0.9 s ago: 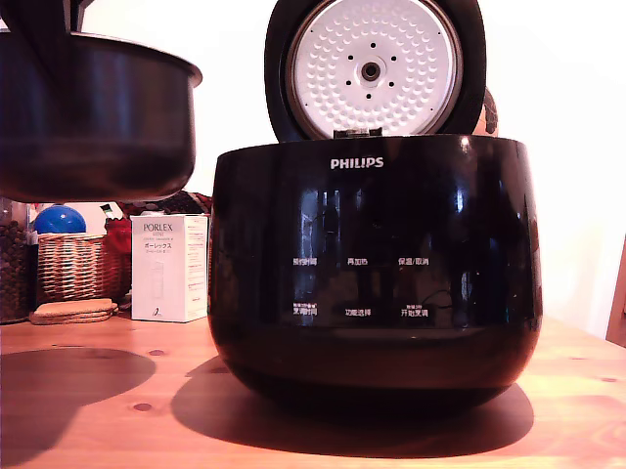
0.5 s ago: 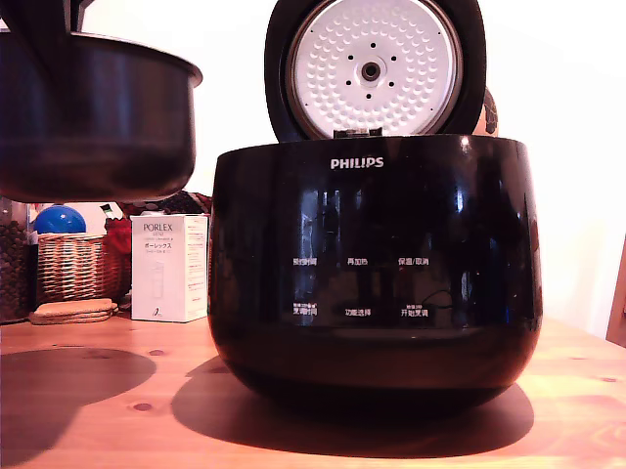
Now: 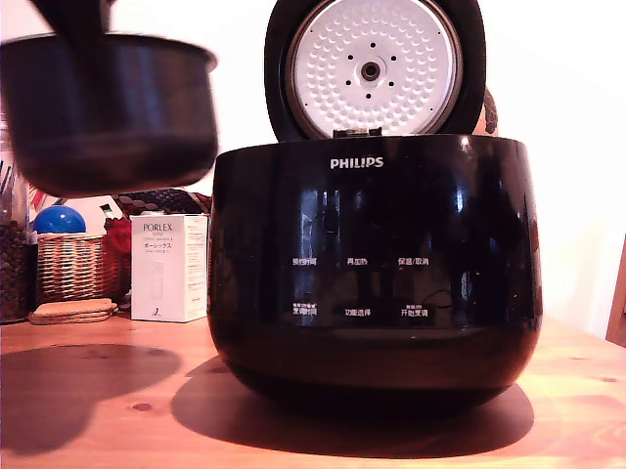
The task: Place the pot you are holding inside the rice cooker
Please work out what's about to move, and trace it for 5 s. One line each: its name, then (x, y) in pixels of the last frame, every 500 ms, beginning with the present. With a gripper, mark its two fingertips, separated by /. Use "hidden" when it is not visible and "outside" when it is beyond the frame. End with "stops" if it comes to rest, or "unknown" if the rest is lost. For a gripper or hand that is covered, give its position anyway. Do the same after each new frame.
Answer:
dark metal inner pot: (110, 110) (222, 70) (299, 52) (360, 85) (358, 113) (360, 120) (368, 139) (372, 138) (374, 143) (379, 188) (379, 206)
black robot gripper: (99, 86)/(107, 77) (198, 20)/(209, 14) outside (312, 79)/(324, 70) (316, 120)/(327, 110) (313, 127)/(325, 116) (323, 135)/(335, 124) (332, 136)/(341, 125) (337, 133)/(347, 123) (343, 121)/(356, 117) (320, 119)/(329, 115)

